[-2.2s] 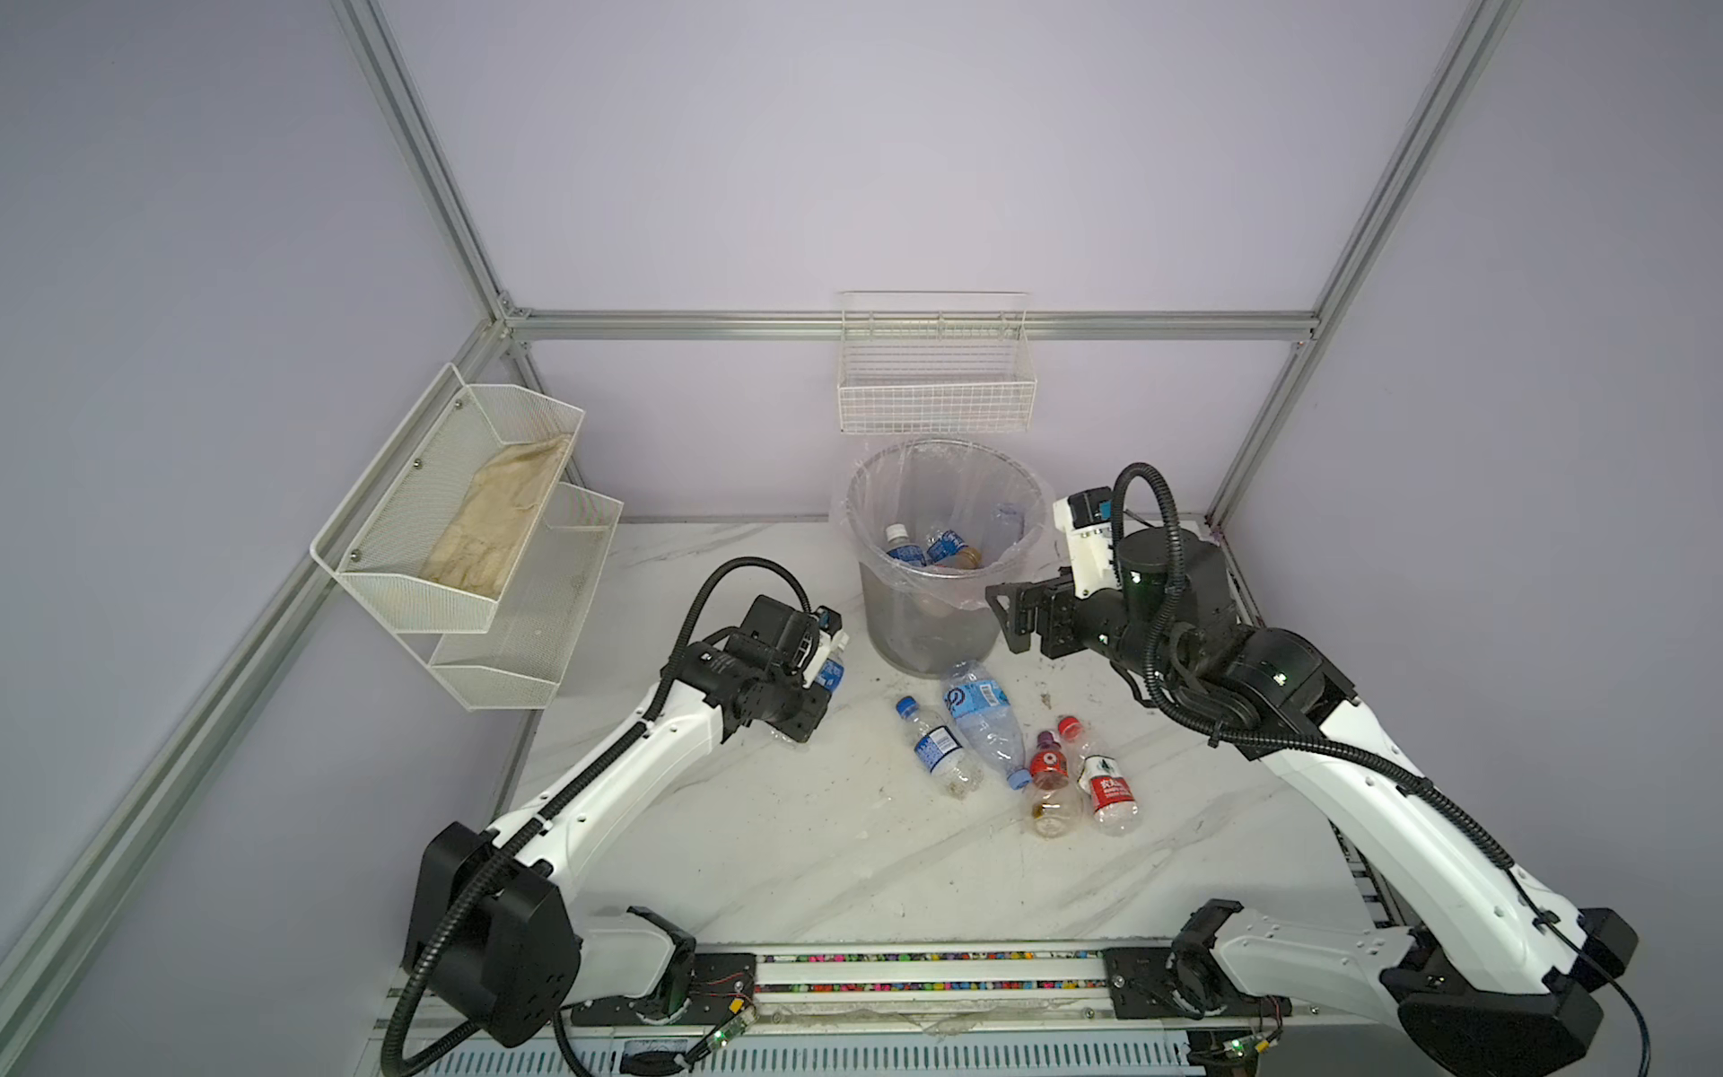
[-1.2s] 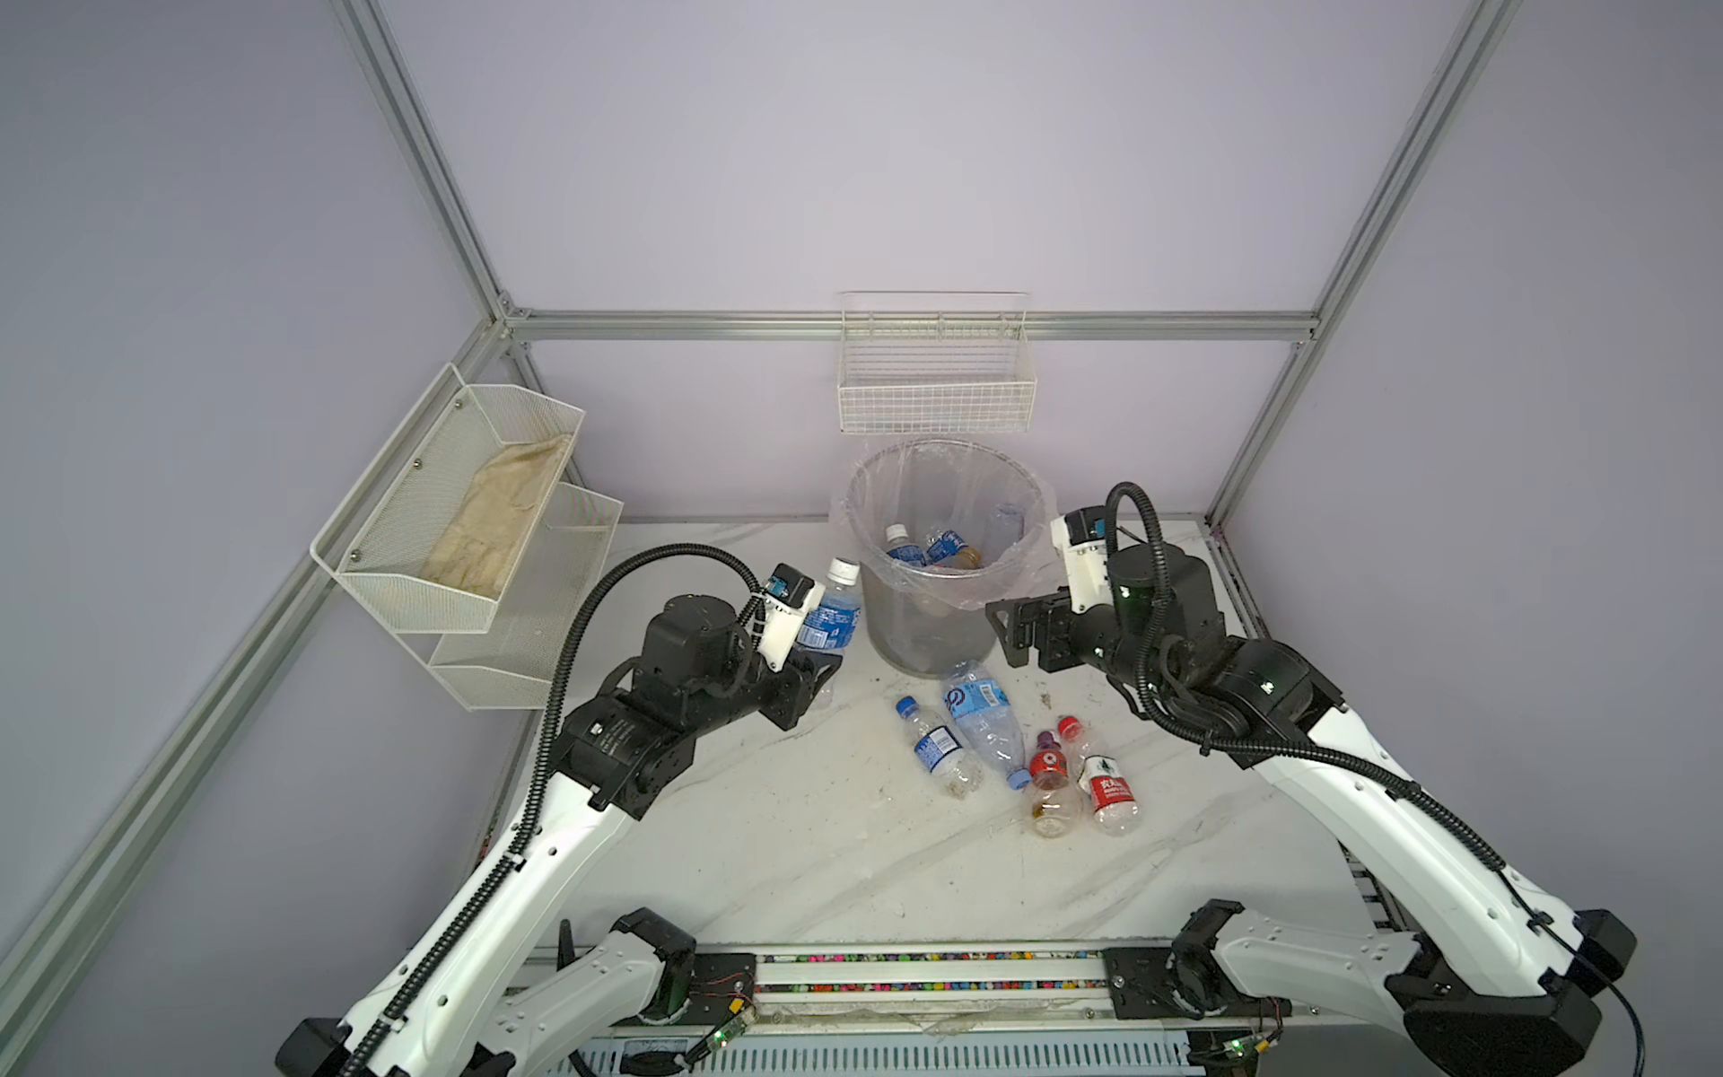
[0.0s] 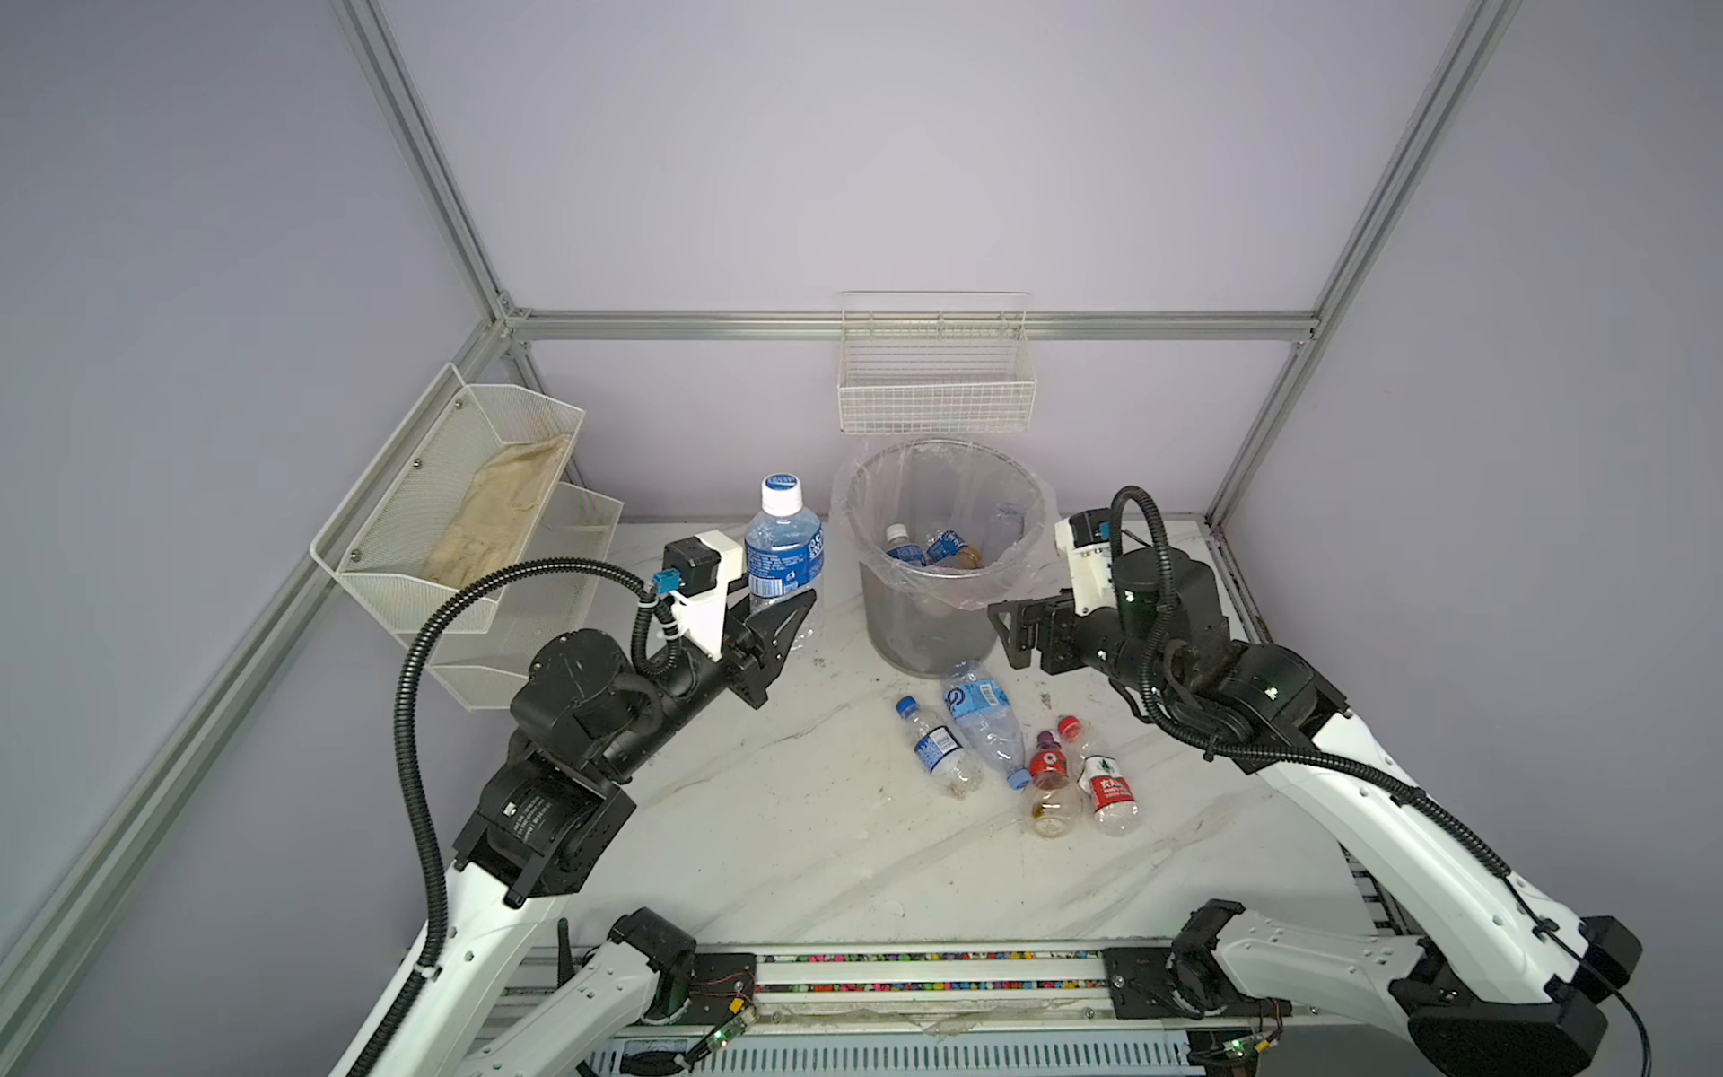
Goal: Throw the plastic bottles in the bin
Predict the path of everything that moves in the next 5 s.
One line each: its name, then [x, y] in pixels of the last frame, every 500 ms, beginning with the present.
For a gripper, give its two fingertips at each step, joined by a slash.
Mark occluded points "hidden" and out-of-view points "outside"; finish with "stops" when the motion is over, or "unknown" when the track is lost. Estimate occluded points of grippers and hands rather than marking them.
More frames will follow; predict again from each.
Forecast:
white-capped blue-label bottle: [786, 560] [781, 530] [796, 499] [851, 443] [924, 513] stops
robot's left gripper: [781, 571]/[811, 591] [774, 539]/[804, 557] [795, 513]/[822, 529] [836, 453]/[863, 466] [864, 474]/[932, 500] [797, 462]/[877, 504] [792, 553]/[864, 596] [788, 620]/[855, 662] [775, 676]/[840, 715] [765, 699]/[830, 737] [762, 700]/[827, 738]
robot's right gripper: [990, 610]/[1061, 596] [993, 610]/[1063, 597] [999, 610]/[1069, 598] [1001, 609]/[1073, 597] [1022, 611]/[1094, 601] [1010, 614]/[1080, 603] [997, 616]/[1068, 606] [983, 634]/[1051, 621] [971, 663]/[1031, 648] [936, 729]/[993, 706] [921, 749]/[975, 728]

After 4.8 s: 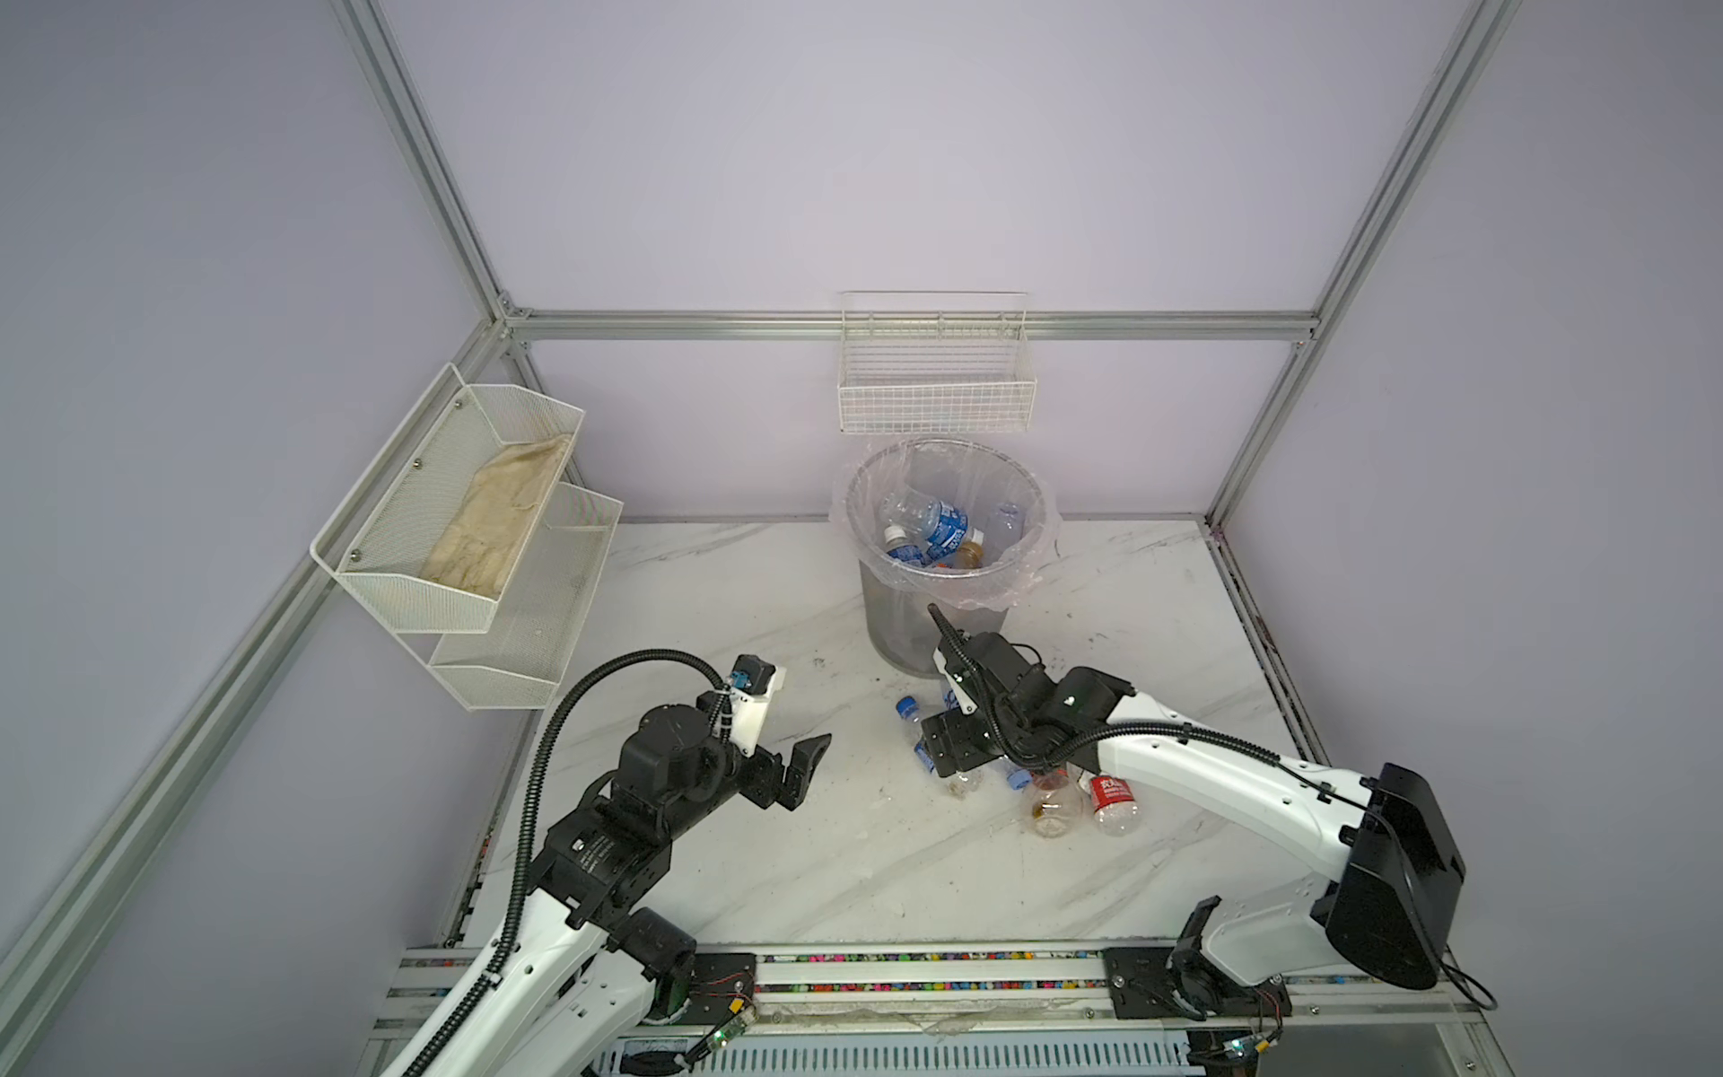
small blue-capped bottle: [937, 749] [937, 749] [935, 747] [915, 730] [894, 714] [902, 596] [962, 488] [953, 530] [958, 536] stops
robot's right gripper: [923, 745]/[978, 724] [917, 763]/[966, 742] [908, 761]/[955, 740] [909, 763]/[941, 747] [869, 719]/[901, 702] [866, 590]/[904, 572] [925, 491]/[976, 477] [899, 490]/[979, 472] [955, 506]/[1041, 492] [1023, 592]/[1106, 593] [1034, 686]/[1110, 701]

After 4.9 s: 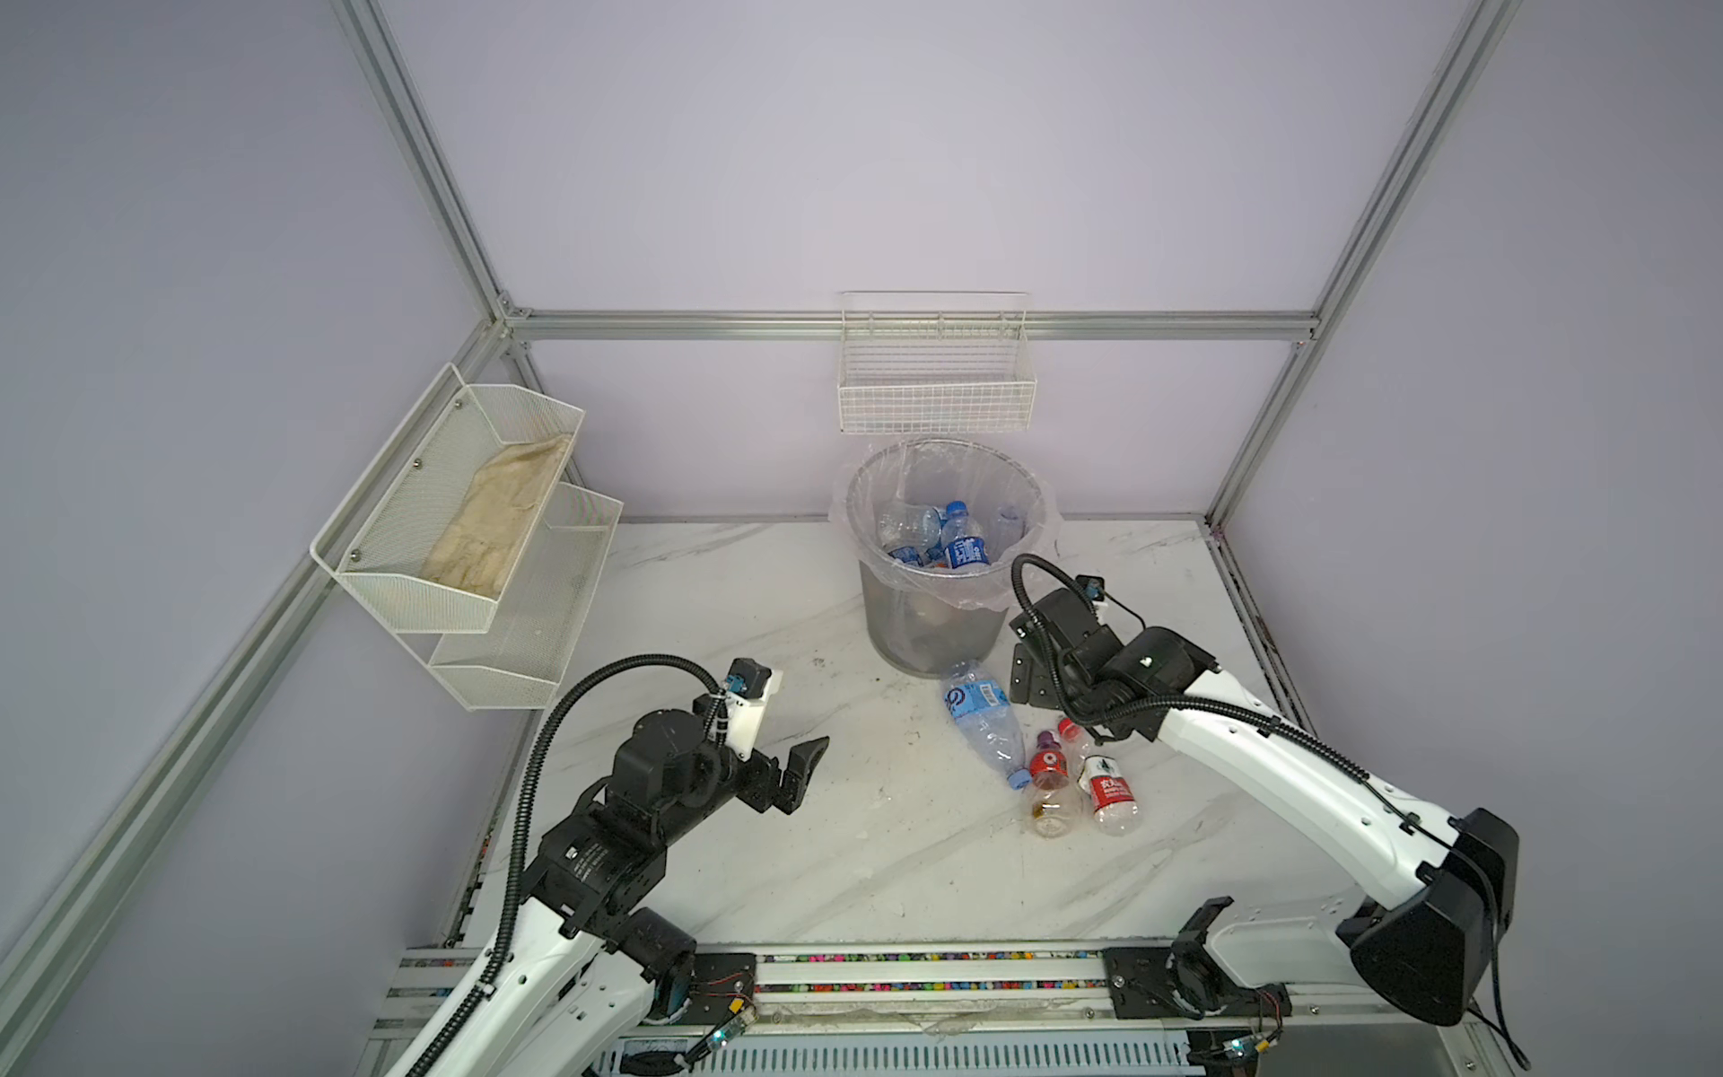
red-capped red-label bottle: [1098, 778] [1098, 778] [1098, 778] [1093, 780] [1090, 782] [1098, 775] [1107, 751] [1108, 712] [1105, 675] [1099, 629] [1094, 585]
robot's right gripper: [1027, 670]/[1104, 681] [1063, 731]/[1138, 757] [1072, 750]/[1144, 780] [1067, 759]/[1133, 788] [1066, 761]/[1112, 781] [1084, 757]/[1119, 774] [1087, 724]/[1119, 741] [1084, 686]/[1115, 701] [1079, 652]/[1111, 663] [1072, 605]/[1102, 614] [1065, 560]/[1093, 569]

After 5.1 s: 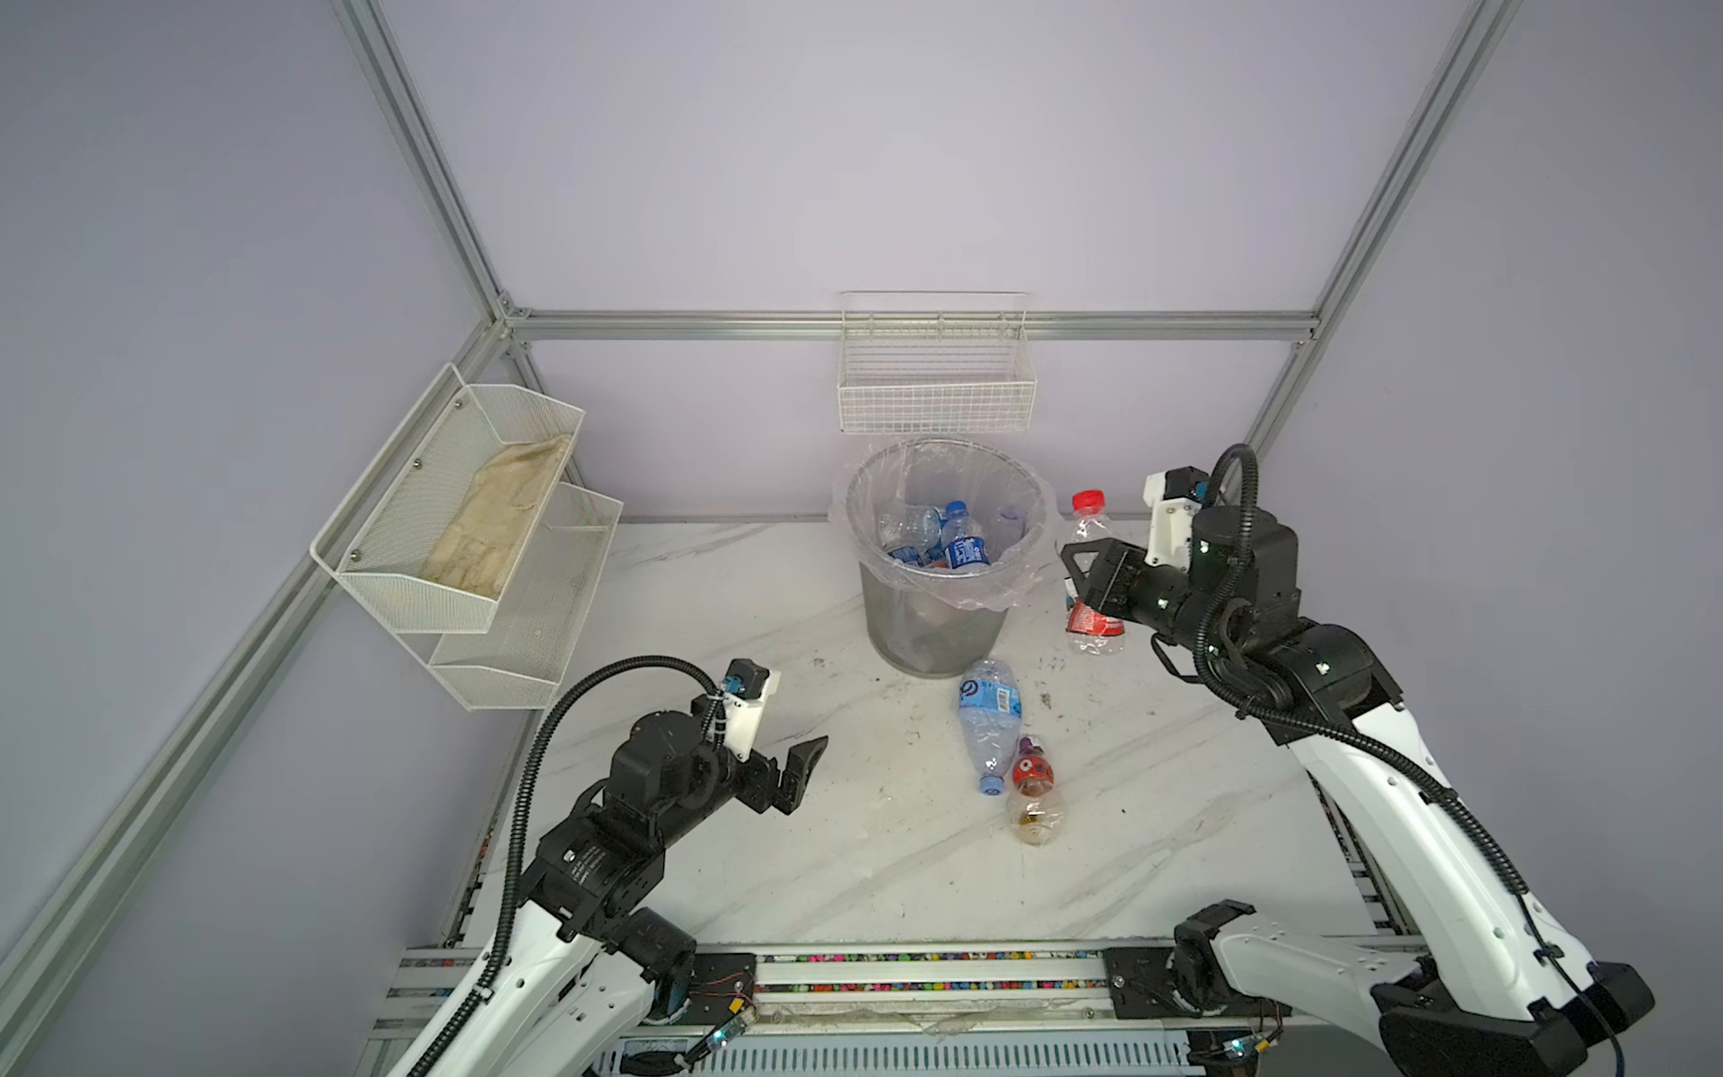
red-capped red-label bottle: [1093, 576] [1096, 536] [1090, 520] [1107, 501] [1109, 485] [1112, 430] [1054, 433] [957, 503] [921, 530] stops
robot's right gripper: [1065, 551]/[1093, 559] [1069, 511]/[1095, 517] [1064, 495]/[1087, 499] [1084, 480]/[1102, 477] [1086, 464]/[1105, 460] [1087, 411]/[1108, 409] [1030, 376]/[1054, 378] [956, 447]/[1022, 451] [1009, 434]/[1078, 438] [1019, 510]/[1088, 515] [1039, 607]/[1107, 617]

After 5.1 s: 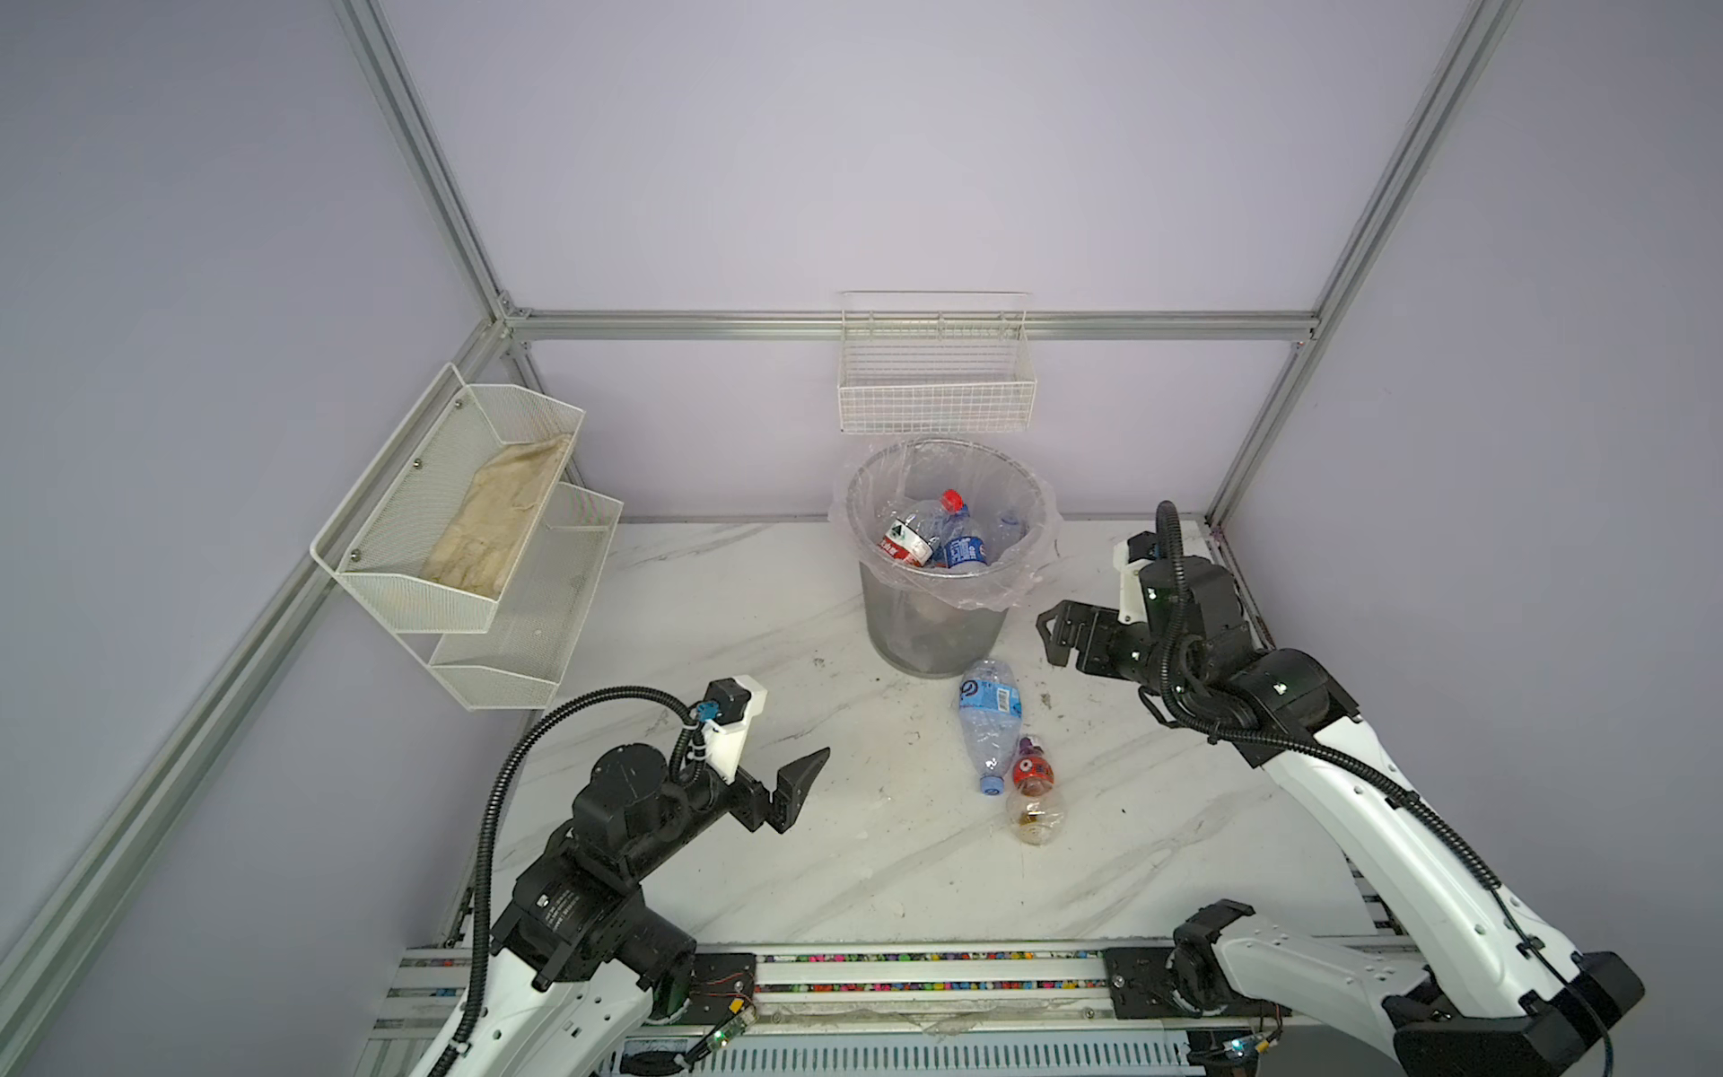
purple-capped red-label bottle: [1034, 792] [1034, 792] [1034, 792] [1034, 792] [1037, 794] [1031, 792] [1037, 762] [1044, 725] [1058, 657] [1076, 585] [1094, 522]
robot's right gripper: [1040, 620]/[1108, 633] [1029, 681]/[1094, 703] [1029, 744]/[1092, 764] [1007, 781]/[1067, 798] [1014, 794]/[1067, 809] [1014, 793]/[1062, 806] [1021, 774]/[1068, 788] [1023, 728]/[1069, 743] [1031, 664]/[1078, 679] [1051, 593]/[1100, 607] [1066, 515]/[1117, 529]

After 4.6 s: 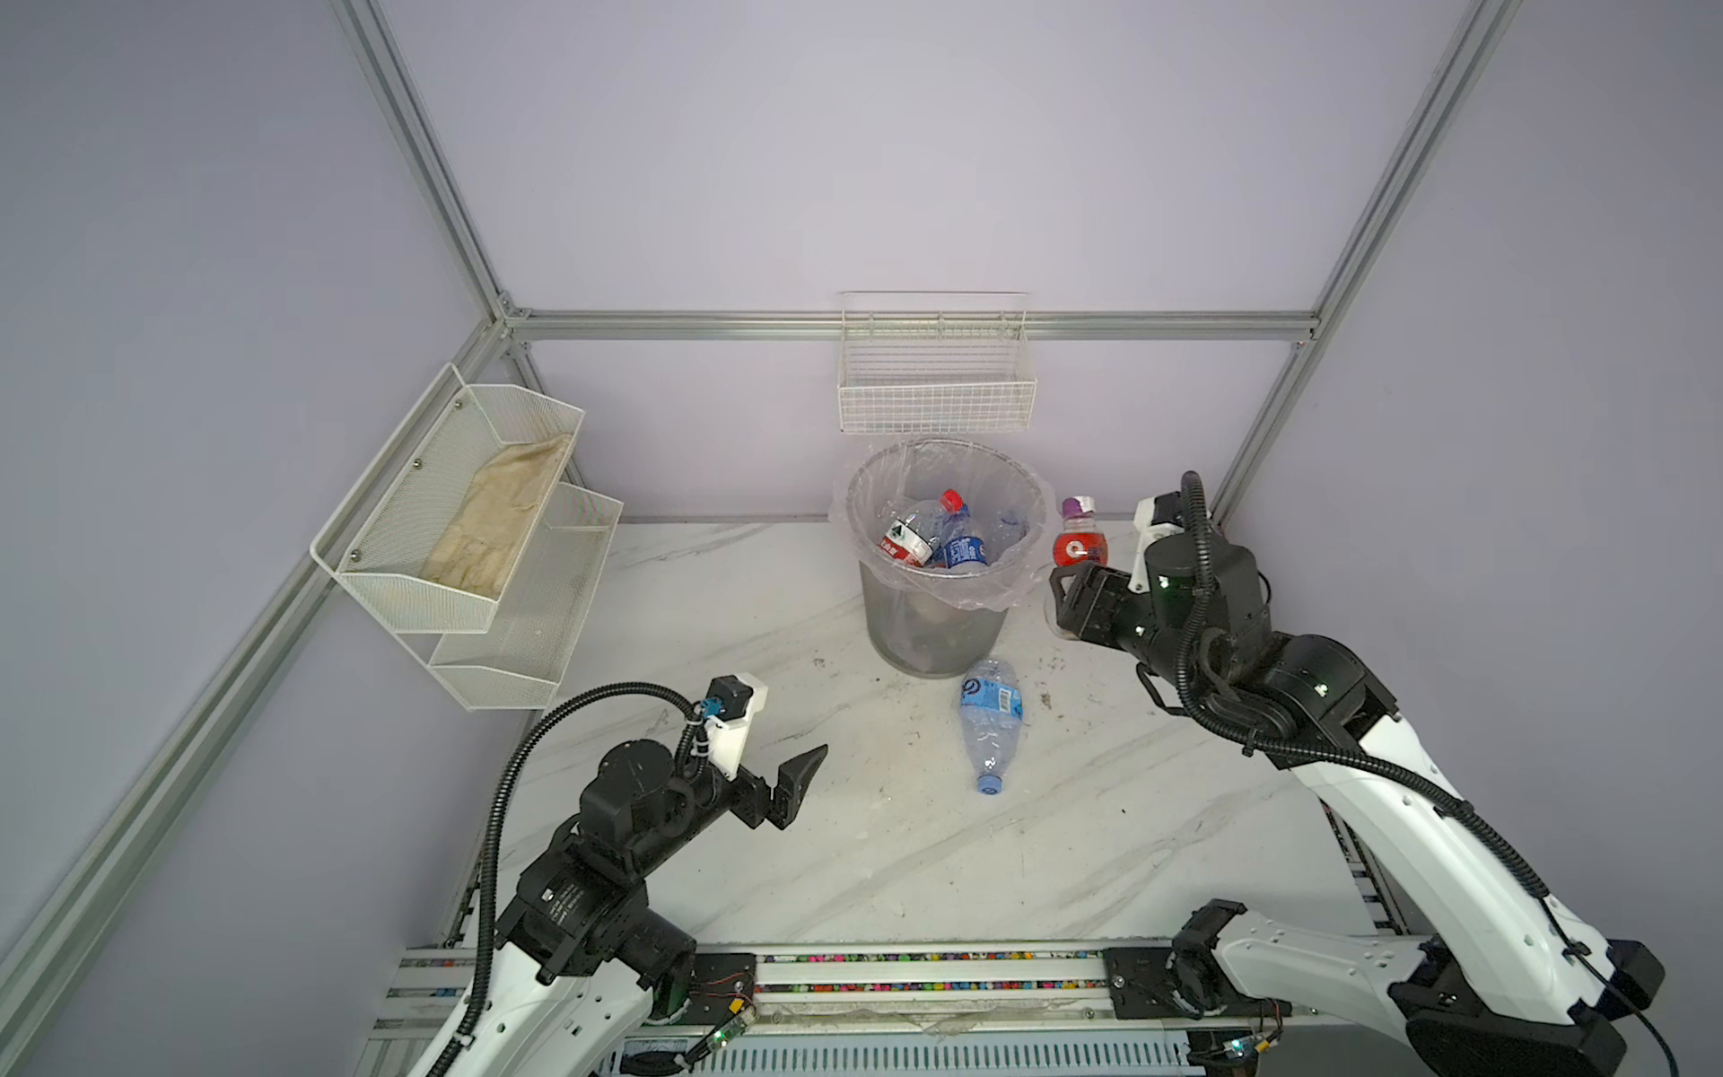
purple-capped red-label bottle: [1080, 571] [1098, 509] [1115, 456] [1127, 436] [1061, 420] [987, 470] [950, 544] stops
robot's left gripper: [762, 702]/[825, 747] [762, 702]/[825, 747] [762, 703]/[826, 747] [762, 703]/[826, 747] [763, 703]/[826, 747] [763, 703]/[827, 747] [769, 706]/[831, 748] [836, 723]/[892, 763] [898, 740]/[953, 767] [917, 730]/[973, 748] [923, 731]/[978, 746]
robot's right gripper: [1054, 576]/[1104, 590] [1067, 503]/[1118, 517] [1085, 463]/[1136, 476] [1095, 445]/[1145, 460] [1058, 411]/[1111, 425] [945, 466]/[1021, 471] [1024, 443]/[1108, 456] [1026, 504]/[1108, 515] [1063, 555]/[1139, 575] [1070, 572]/[1145, 593] [1068, 573]/[1142, 594]

